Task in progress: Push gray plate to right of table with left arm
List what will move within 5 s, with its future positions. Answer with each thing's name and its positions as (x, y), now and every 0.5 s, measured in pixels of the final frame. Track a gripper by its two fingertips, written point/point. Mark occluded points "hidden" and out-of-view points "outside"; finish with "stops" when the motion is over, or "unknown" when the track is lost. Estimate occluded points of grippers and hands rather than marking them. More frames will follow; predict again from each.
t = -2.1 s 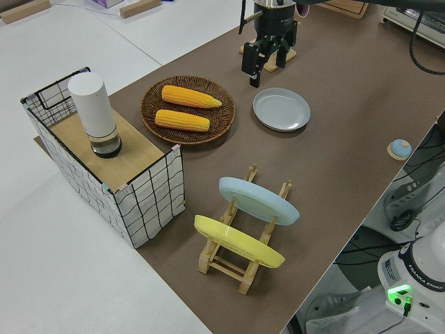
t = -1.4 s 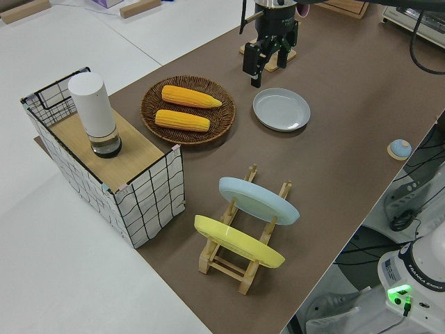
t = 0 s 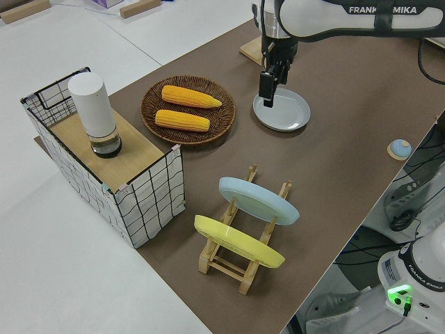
gray plate: (282, 109) (282, 109) (282, 109) (282, 109) (282, 109) (282, 109) (282, 109) (282, 108) (282, 107) (288, 104) (298, 98)
black robot gripper: (268, 106)/(283, 83) (273, 114)/(285, 91) (278, 123)/(286, 99) (280, 128)/(288, 105) (280, 132)/(287, 109) (279, 135)/(286, 113) (277, 138)/(284, 117) (279, 134)/(283, 120) (280, 130)/(281, 124) (287, 124)/(288, 122) (300, 118)/(300, 115)

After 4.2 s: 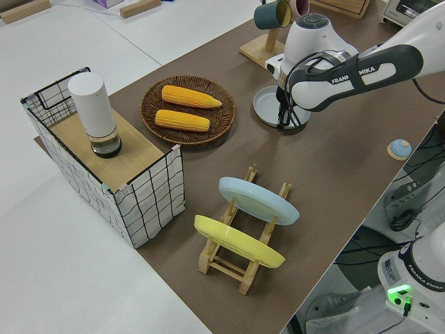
gray plate: (282, 107) (292, 101) (302, 95) (313, 91) (323, 85) (331, 80) (337, 75) (344, 71) (351, 68) (356, 66) (361, 64)
black robot gripper: (280, 128)/(281, 125) (292, 122)/(293, 119) (304, 116)/(305, 113) (317, 110)/(317, 107) (328, 104)/(329, 101) (338, 99)/(338, 96) (345, 94)/(345, 91) (353, 89)/(353, 86) (360, 86)/(360, 83) (366, 83)/(365, 80) (371, 81)/(370, 78)

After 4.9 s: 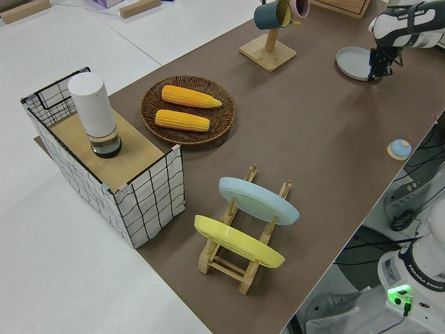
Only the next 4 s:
black robot gripper: (371, 81)/(370, 78) (372, 83)/(369, 75) (374, 85)/(368, 73) (375, 87)/(366, 70) (363, 79)/(355, 63) (341, 65)/(338, 50) (316, 56)/(320, 42) (290, 61)/(301, 46) (271, 65)/(287, 49)

